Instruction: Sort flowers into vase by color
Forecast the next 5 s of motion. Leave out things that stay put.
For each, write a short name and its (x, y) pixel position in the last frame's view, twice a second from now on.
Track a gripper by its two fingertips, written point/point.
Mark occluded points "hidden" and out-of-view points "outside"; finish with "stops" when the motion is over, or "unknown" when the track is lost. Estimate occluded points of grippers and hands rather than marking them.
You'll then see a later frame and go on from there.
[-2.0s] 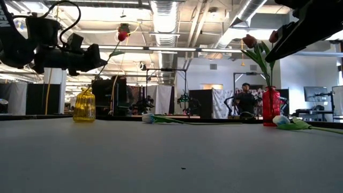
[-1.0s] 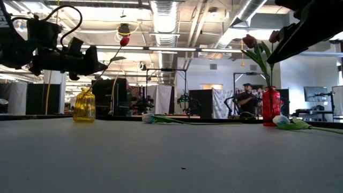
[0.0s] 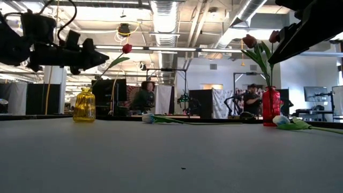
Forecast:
red tulip: (104, 73) (104, 73) (104, 73) (104, 73) (104, 72) (98, 69) (93, 70) (92, 71) (95, 73) (98, 77) (98, 77)
robot's left gripper: (106, 61)/(109, 58) (111, 59)/(115, 58) (103, 69)/(108, 70) (105, 73)/(112, 76) (107, 73)/(109, 73) (103, 68)/(103, 68) (96, 67)/(96, 67) (96, 69)/(96, 69) (94, 74)/(99, 73) (85, 73)/(93, 71) (78, 62)/(84, 54)

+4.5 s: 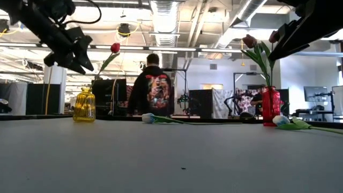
robot's left gripper: (85, 73)/(93, 71) (78, 62)/(84, 54) (99, 50)/(103, 37) (66, 39)/(74, 24) outside outside outside outside outside outside (69, 76)/(69, 76)
robot's right gripper: (285, 50)/(272, 60) (285, 50)/(271, 60) (285, 50)/(272, 60) (285, 51)/(270, 59) (287, 52)/(271, 59) (301, 69)/(282, 74) (319, 59)/(293, 67) stops

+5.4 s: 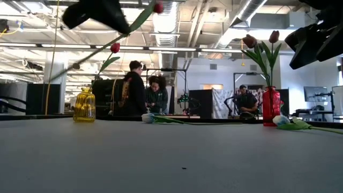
red tulip: (113, 42) (137, 39) (120, 25) (104, 15) (93, 24) (92, 31) (99, 38) (98, 47) (97, 58) (96, 62) (99, 69)
robot's left gripper: (130, 34)/(130, 34) (144, 35)/(144, 35) (128, 5)/(128, 5) (105, 10)/(105, 10) (96, 20)/(96, 20) (95, 28)/(95, 28) (101, 34)/(101, 34) (100, 43)/(100, 43) (99, 57)/(99, 57) (98, 60)/(98, 60) (94, 59)/(96, 58)
robot's right gripper: (319, 59)/(294, 68) (315, 60)/(291, 69) (257, 69)/(252, 76) (249, 69)/(246, 76) (247, 66)/(244, 73) (246, 64)/(243, 71) (243, 61)/(240, 68) stops

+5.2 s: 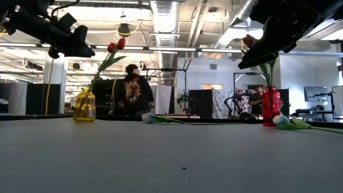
blue and white tulip: (309, 126) (309, 126) (309, 126) (309, 126) (309, 126) (309, 126) (291, 113) (247, 70) (208, 3) (179, 4) (168, 3)
robot's left gripper: (91, 56)/(94, 55) (101, 53)/(103, 49) (108, 25)/(104, 18) (124, 17)/(119, 11) (128, 36)/(123, 30) (125, 34)/(119, 27) (124, 38)/(118, 31) (124, 38)/(118, 31) (123, 26)/(115, 18) outside outside
robot's right gripper: (244, 61)/(240, 68) (241, 57)/(238, 66) (243, 51)/(242, 65) (279, 68)/(287, 82) (305, 105)/(321, 108) (313, 128)/(329, 126) (324, 131)/(325, 131) (236, 57)/(236, 57) outside outside outside

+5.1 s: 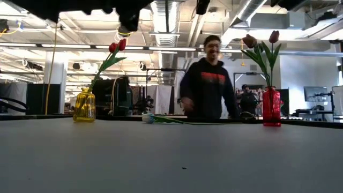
blue and white tulip: (166, 3) (168, 4) (166, 5) (166, 5) (165, 4) (147, 7) (110, 20) (94, 35) (91, 36) (89, 42) (90, 53)
robot's left gripper: outside outside outside outside outside outside (109, 27)/(109, 27) (96, 43)/(96, 43) (94, 43)/(94, 43) (93, 48)/(93, 48) (91, 60)/(91, 60)
robot's right gripper: outside outside outside outside outside outside outside/(176, 5) outside/(179, 8) outside/(180, 12) stops

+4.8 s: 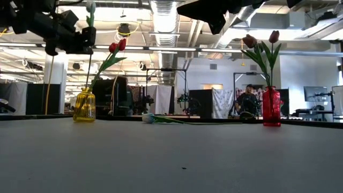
blue and white tulip: (90, 47) (89, 62) (87, 70) (86, 79) stops
blue and white tulip: (188, 122) (188, 122) (188, 122) (188, 122) (188, 122) (188, 122) (188, 122) (188, 122) (188, 122) (188, 115) (177, 68)
robot's left gripper: (93, 53)/(93, 53) (91, 64)/(91, 64) (87, 72)/(91, 71) (83, 79)/(89, 78) (86, 81)/(90, 78) (87, 79)/(90, 75) (90, 75)/(93, 71) (90, 75)/(93, 71) (90, 75)/(93, 70) (93, 66)/(95, 61) (109, 47)/(107, 39)
robot's right gripper: outside/(180, 12) outside/(181, 13) outside/(181, 13) (180, 12)/(179, 28) (182, 64)/(186, 69) (184, 109)/(190, 109) (188, 121)/(192, 119) (188, 121)/(192, 120) (196, 128)/(199, 128) (192, 121)/(192, 121) (178, 69)/(178, 69)

